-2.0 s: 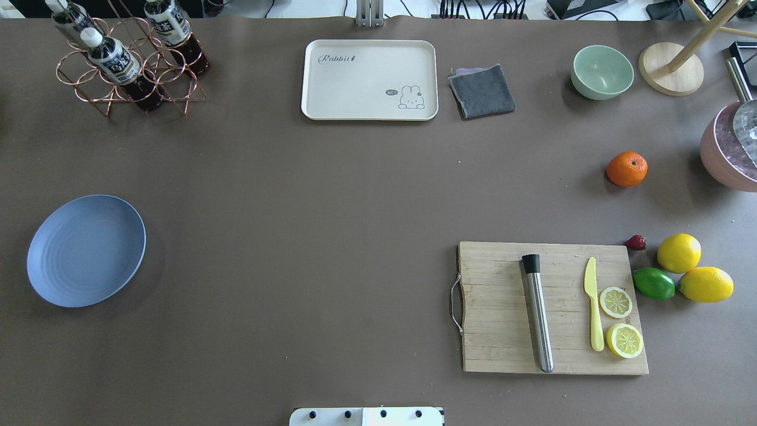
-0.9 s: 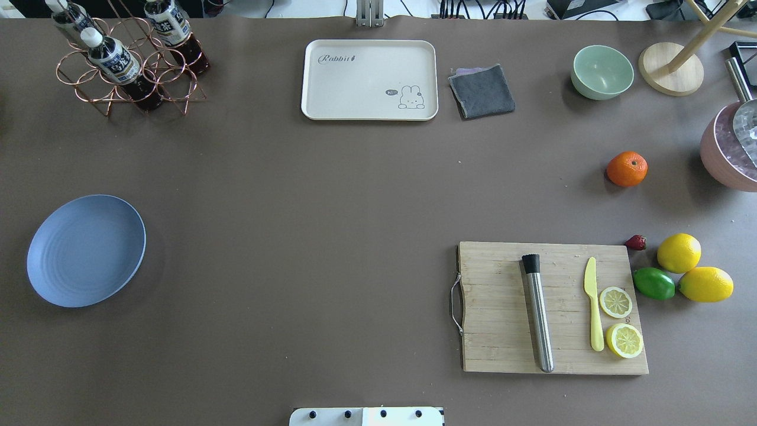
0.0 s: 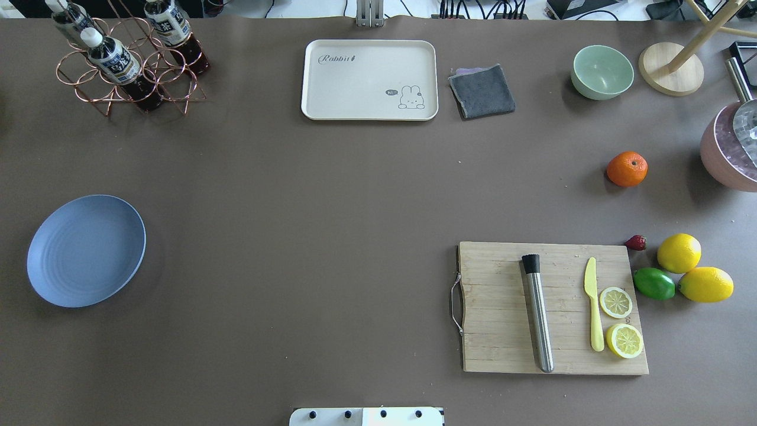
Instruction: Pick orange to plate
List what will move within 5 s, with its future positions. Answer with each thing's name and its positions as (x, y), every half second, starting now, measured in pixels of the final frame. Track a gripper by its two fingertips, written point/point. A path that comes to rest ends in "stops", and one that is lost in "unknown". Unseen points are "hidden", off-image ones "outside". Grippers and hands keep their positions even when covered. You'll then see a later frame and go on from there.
blue plate: (86, 251) (86, 251) (86, 251) (86, 251) (88, 252) (87, 257) (119, 204) (195, 179) (302, 199) (353, 222) (364, 227)
robot's left gripper: outside outside outside/(3, 202) (32, 231)/(63, 236) (41, 241)/(57, 244) (48, 249)/(49, 249) (69, 209)/(70, 209) (148, 184)/(149, 184) (248, 205)/(249, 205) (304, 228)/(306, 228) (311, 229)/(316, 229)
robot's right gripper: outside outside (716, 155)/outside (704, 159)/(750, 160) stops

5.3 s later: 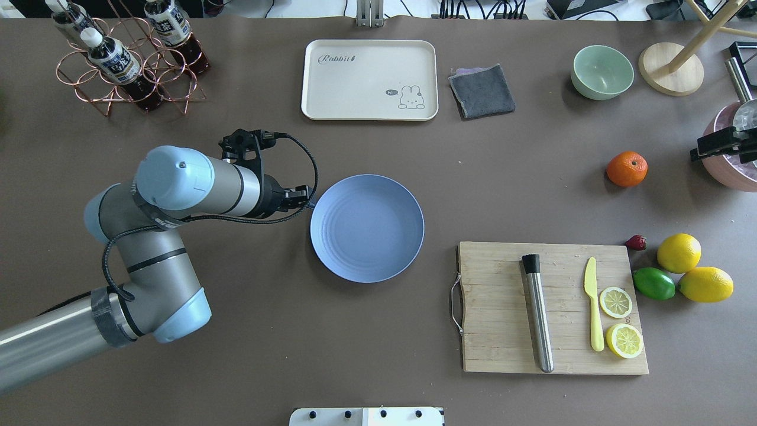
orange: (627, 169) (627, 169) (627, 169) (627, 169) (627, 169) (627, 169) (627, 169) (596, 156) (531, 152) (434, 187) (382, 221)
robot's left gripper: (291, 214)/(311, 212) (166, 173)/(206, 174) outside/(26, 153) outside outside outside outside outside outside outside outside
robot's right gripper: (694, 157)/(740, 158) (642, 153)/(686, 153) (603, 154)/(647, 153) (604, 160)/(647, 158) (609, 165)/(649, 163) (609, 170)/(649, 167) (605, 172)/(645, 169) (597, 162)/(630, 159) (510, 147)/(545, 151) (409, 186)/(443, 198) (365, 216)/(398, 229)

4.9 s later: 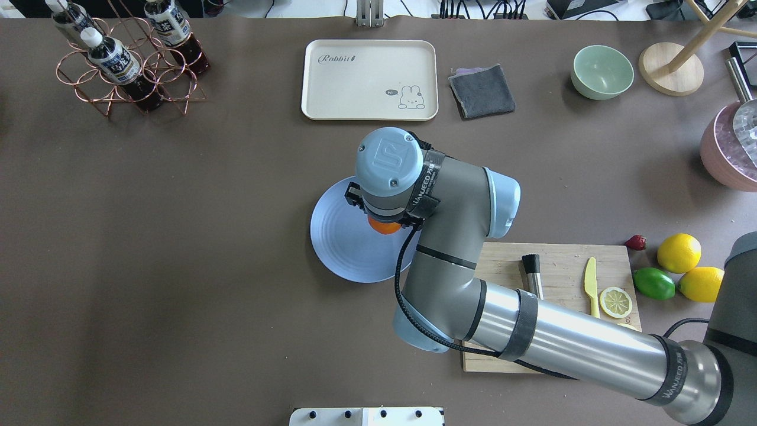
orange: (386, 215) (375, 231) stops
robot's right gripper: (371, 210)/(405, 222) (359, 227)/(392, 239) (360, 226)/(394, 237) (362, 193)/(406, 204) (464, 117)/(511, 123) (630, 93)/(680, 87) outside outside outside outside outside

